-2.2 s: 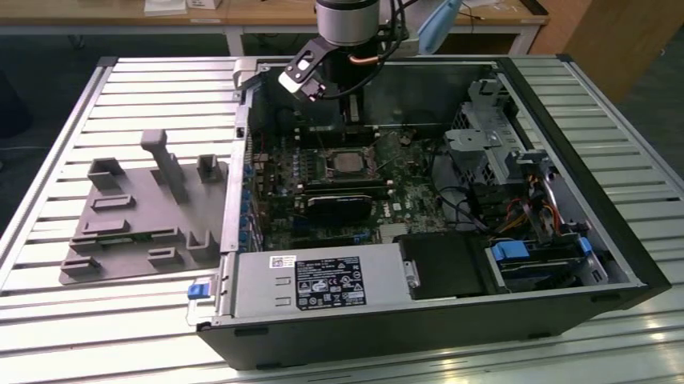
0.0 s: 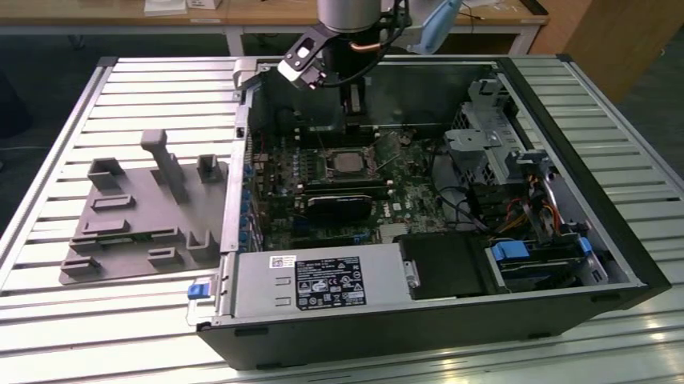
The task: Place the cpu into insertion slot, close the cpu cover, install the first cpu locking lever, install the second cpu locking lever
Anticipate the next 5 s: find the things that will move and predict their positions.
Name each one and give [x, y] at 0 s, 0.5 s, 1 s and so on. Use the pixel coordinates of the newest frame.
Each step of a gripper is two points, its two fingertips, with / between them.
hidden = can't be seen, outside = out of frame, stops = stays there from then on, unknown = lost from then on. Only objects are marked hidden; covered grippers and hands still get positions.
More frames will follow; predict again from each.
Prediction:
gripper: [352, 138]/[352, 138] [355, 138]/[355, 138] [360, 138]/[360, 138] [365, 138]/[365, 137] [371, 137]/[371, 137] [377, 137]/[377, 137] [385, 137]/[385, 137] [392, 137]/[392, 136] [399, 137]/[399, 136] [403, 138]/[403, 137] [406, 139]/[406, 139]

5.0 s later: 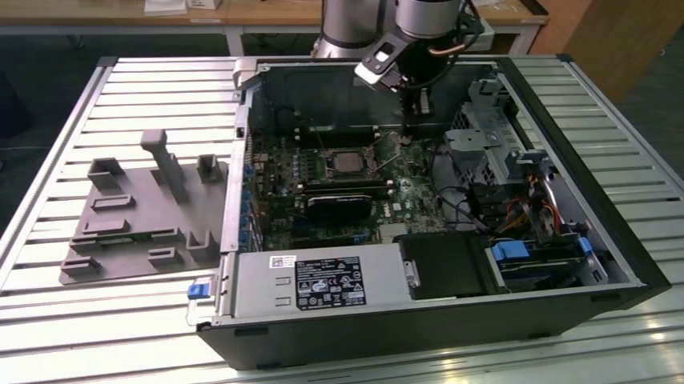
gripper: [406, 139]/[406, 139] [408, 141]/[408, 141] [408, 143]/[408, 143] [408, 145]/[408, 145] [406, 147]/[406, 147] [405, 149]/[405, 149] [405, 149]/[405, 149] [402, 150]/[402, 149] [394, 150]/[394, 150] stops

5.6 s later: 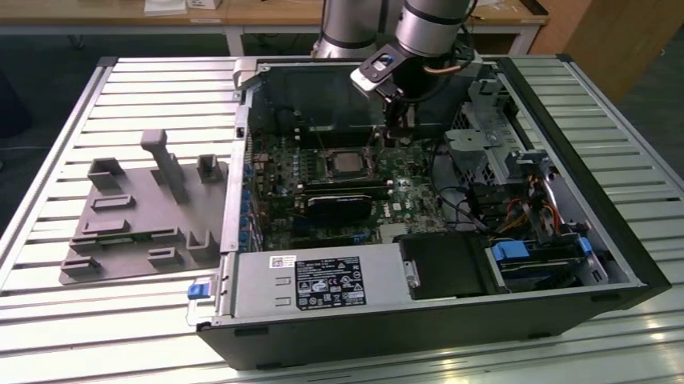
metal CPU socket cover: [374, 148] [371, 148] [368, 148] [366, 148] [364, 149] [361, 150] [358, 152] [353, 157] [350, 161] stops
gripper: [385, 150]/[385, 150] [380, 150]/[380, 150] [375, 151]/[375, 151] [372, 151]/[371, 151] [373, 151]/[373, 151] [369, 152]/[369, 151] [361, 153]/[361, 153] [354, 154]/[354, 154] [348, 156]/[348, 156] [344, 159]/[344, 159] [343, 160]/[343, 160]

